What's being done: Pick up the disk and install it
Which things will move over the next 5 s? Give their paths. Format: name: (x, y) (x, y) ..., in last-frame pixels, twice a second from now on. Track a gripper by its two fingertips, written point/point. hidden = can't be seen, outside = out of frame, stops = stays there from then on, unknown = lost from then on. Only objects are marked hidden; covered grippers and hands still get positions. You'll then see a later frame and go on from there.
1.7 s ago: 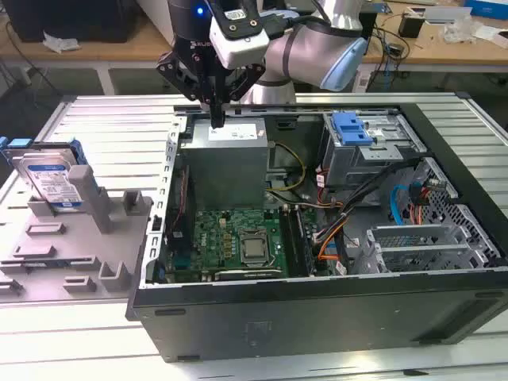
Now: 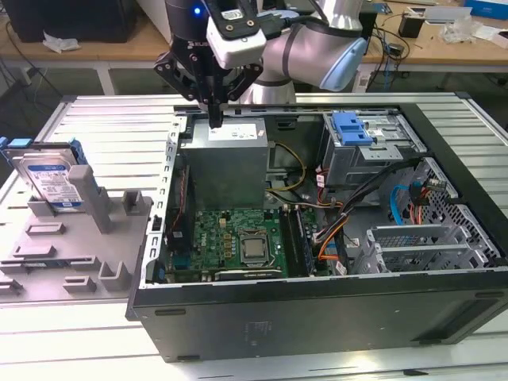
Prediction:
gripper: (216, 126)/(215, 126) (206, 126)/(206, 126) (195, 126)/(195, 126) (181, 124)/(181, 124) (166, 122)/(166, 122) (154, 120)/(154, 120) (144, 118)/(144, 118) (133, 117)/(133, 117) (120, 115)/(120, 115) (108, 113)/(107, 113) (92, 110)/(92, 110)

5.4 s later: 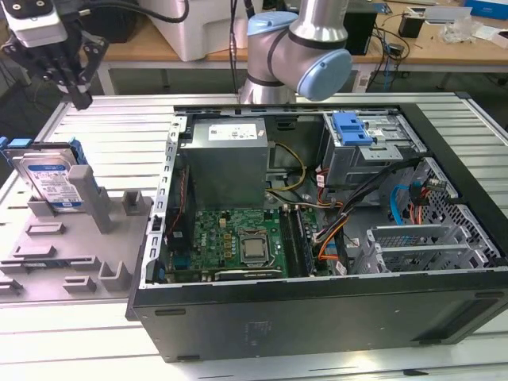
gripper: (83, 109)/(83, 109) (71, 109)/(71, 109) (60, 109)/(60, 109) (50, 109)/(49, 109) (36, 109)/(36, 109) (25, 109)/(24, 109) (20, 109)/(20, 109) stops

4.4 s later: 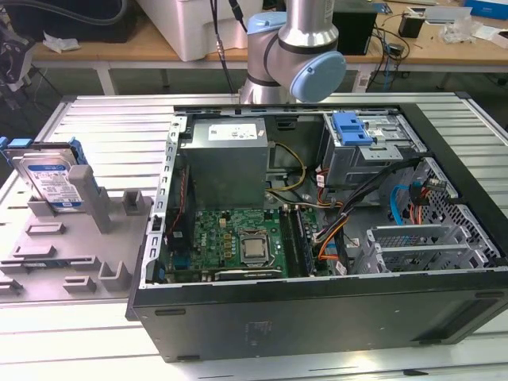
gripper: (19, 109)/(19, 109) (19, 109)/(19, 109) (19, 109)/(19, 109) (26, 109)/(12, 109) (28, 109)/(10, 109) (30, 109)/(8, 109) (32, 108)/(5, 108) (33, 108)/(4, 109) (33, 107)/(3, 109) stops

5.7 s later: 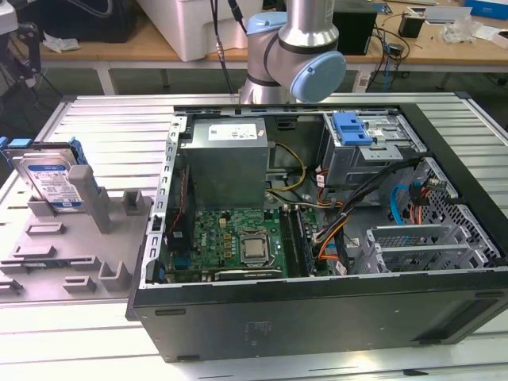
gripper: (31, 106)/(1, 114) (31, 106)/(0, 115) (30, 106)/(0, 116) (29, 106)/(0, 118) (28, 106)/(0, 119) (26, 106)/(1, 120) (25, 106)/(1, 121) (23, 107)/(2, 122) stops

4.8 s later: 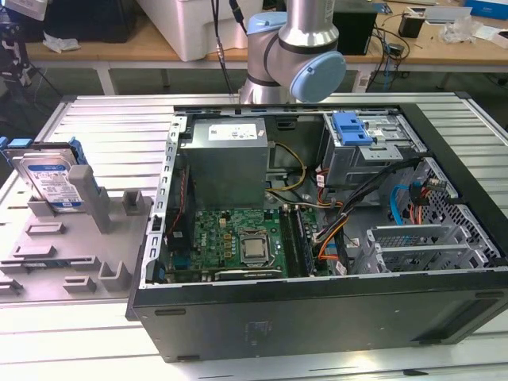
gripper: (21, 108)/(3, 124) (20, 108)/(4, 124) (18, 109)/(5, 125) (17, 110)/(6, 126) (17, 110)/(6, 126) (18, 111)/(6, 127) (18, 111)/(6, 127) (16, 112)/(4, 129) (15, 115)/(4, 131) (16, 118)/(5, 135) (18, 120)/(6, 137)

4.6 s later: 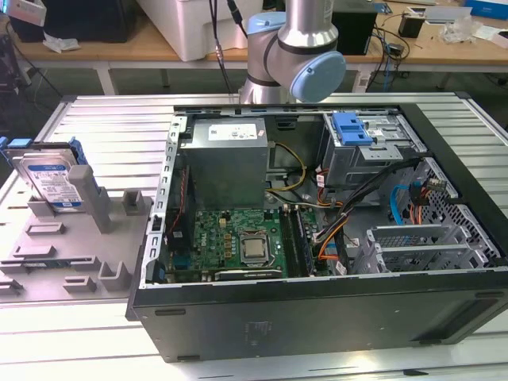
gripper: (17, 119)/(5, 135) (18, 121)/(7, 137) (19, 122)/(8, 139) (20, 124)/(9, 141) (21, 126)/(10, 142) (22, 127)/(11, 144) (23, 129)/(12, 146) (25, 131)/(14, 148) (27, 134)/(16, 151) stops

